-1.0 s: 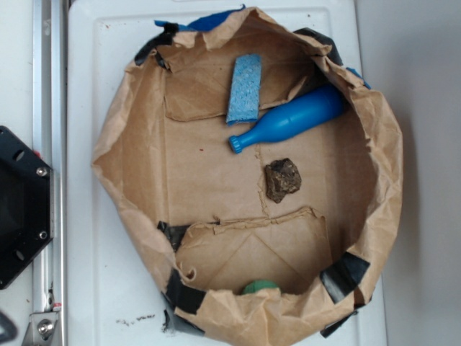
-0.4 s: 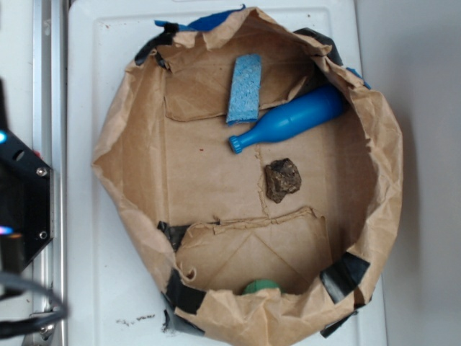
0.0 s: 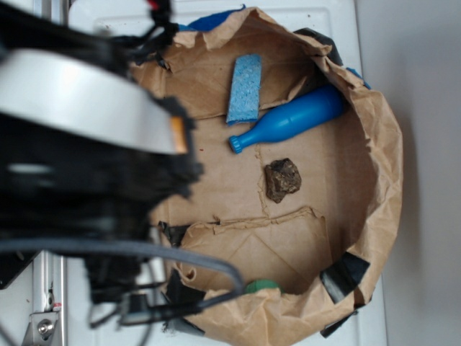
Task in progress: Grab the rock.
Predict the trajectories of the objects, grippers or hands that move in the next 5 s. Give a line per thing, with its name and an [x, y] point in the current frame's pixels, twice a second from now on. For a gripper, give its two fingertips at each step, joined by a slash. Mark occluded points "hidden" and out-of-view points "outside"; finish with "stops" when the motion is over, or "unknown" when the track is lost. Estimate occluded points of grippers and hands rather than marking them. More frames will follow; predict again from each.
black robot gripper: [43, 137]/[43, 209] [145, 152]/[145, 230] [216, 187]/[212, 263] [276, 217]/[270, 293] [288, 223]/[281, 299] [245, 172]/[240, 245] [220, 138]/[216, 209] [220, 132]/[217, 200] [220, 126]/[218, 191] [220, 129]/[215, 194] [249, 151]/[243, 213]

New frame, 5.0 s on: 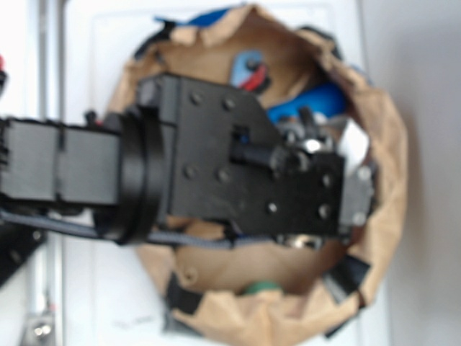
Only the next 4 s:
black robot gripper: [249, 151]/[243, 213] [239, 160]/[234, 219] [257, 160]/[250, 215] [273, 159]/[265, 211] [283, 159]/[274, 209] [288, 158]/[279, 205] [286, 162]/[279, 199] [281, 165]/[273, 204] [272, 136]/[271, 172]

